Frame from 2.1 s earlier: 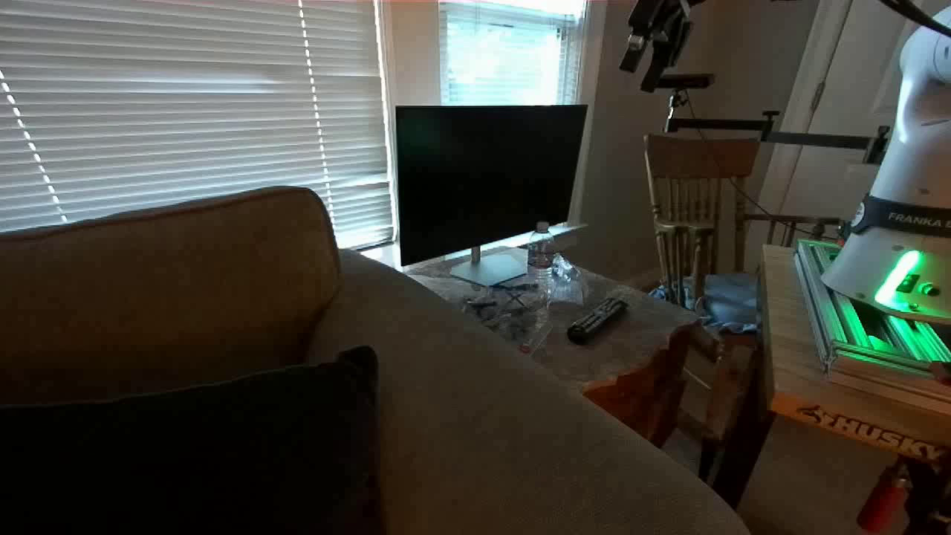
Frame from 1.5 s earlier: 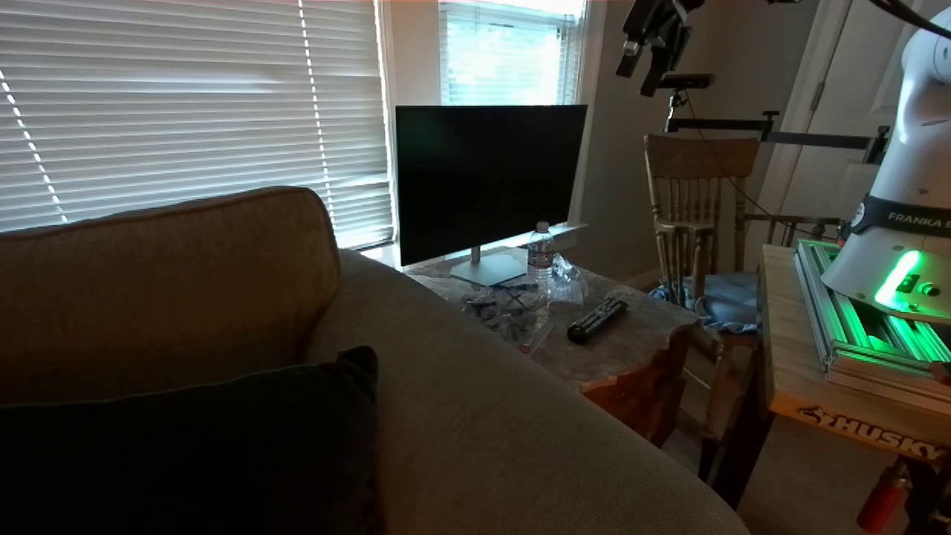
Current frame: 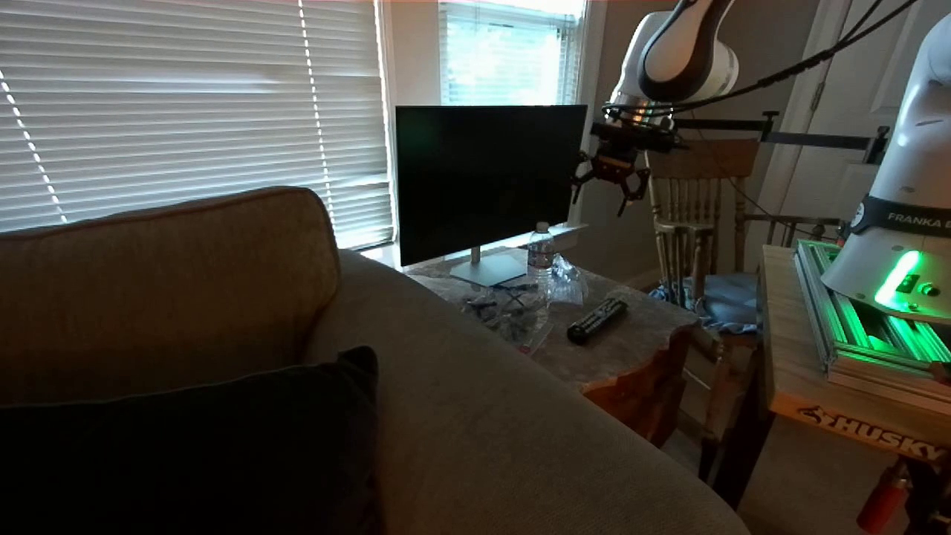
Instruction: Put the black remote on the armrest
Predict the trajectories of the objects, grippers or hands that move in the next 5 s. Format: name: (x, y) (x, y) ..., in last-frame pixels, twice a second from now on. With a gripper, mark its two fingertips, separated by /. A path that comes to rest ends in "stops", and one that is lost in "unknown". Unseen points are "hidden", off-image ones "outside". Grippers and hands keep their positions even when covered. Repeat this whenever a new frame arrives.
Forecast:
gripper: (616, 214)/(576, 203) (631, 236)/(588, 228) (629, 237)/(586, 228) (616, 253)/(576, 243) (625, 281)/(588, 270) (624, 298)/(589, 285) (626, 310)/(590, 296) (629, 320)/(591, 307) (625, 321)/(588, 308) stops

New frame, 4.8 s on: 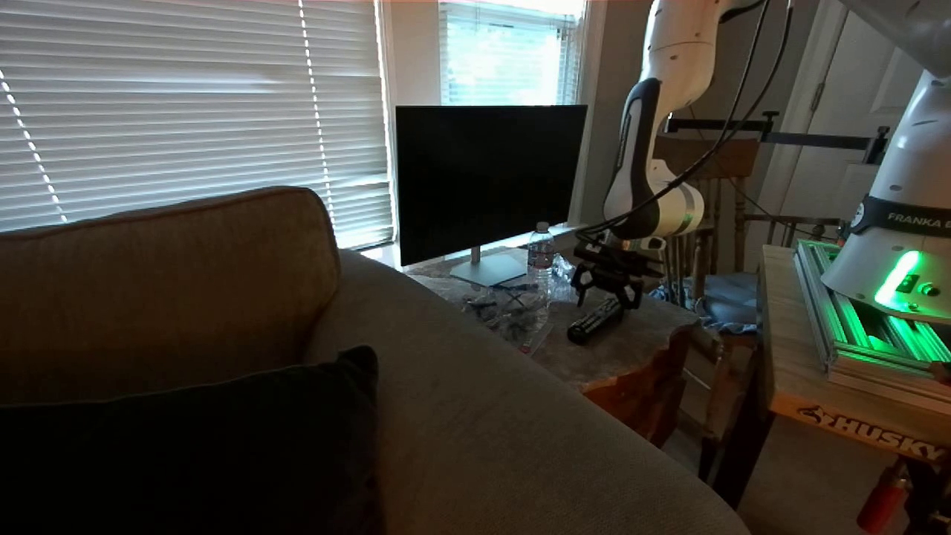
black remote control: (597, 320) (597, 320) (596, 320) (601, 317) (610, 304) (615, 291) (618, 292) (633, 298) (636, 299) (604, 313) (560, 332)
gripper: (618, 320)/(581, 306) (619, 320)/(583, 307) (611, 322)/(591, 314) (616, 324)/(595, 316) (624, 307)/(600, 302) (621, 289)/(594, 284) (614, 286)/(586, 284) (625, 290)/(599, 290) (628, 291)/(602, 292) (616, 301)/(591, 302) (559, 317)/(534, 320)

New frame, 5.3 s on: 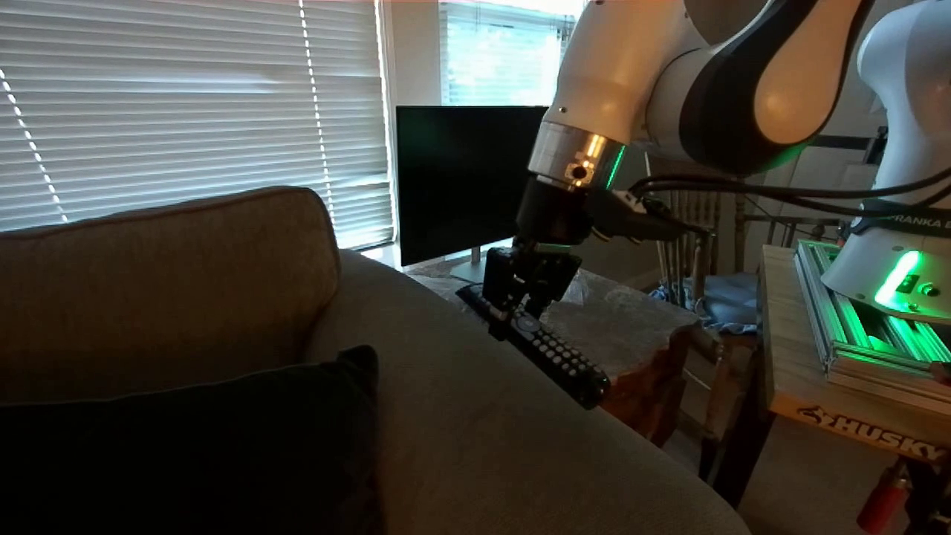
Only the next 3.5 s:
black remote control: (530, 345) (516, 371) (508, 381) stops
gripper: (525, 329)/(498, 335) (510, 352)/(482, 362) (502, 364)/(474, 376) (506, 361)/(471, 378) (522, 341)/(473, 366) (552, 289)/(504, 312) (585, 219)/(549, 235) (594, 169)/(567, 175)

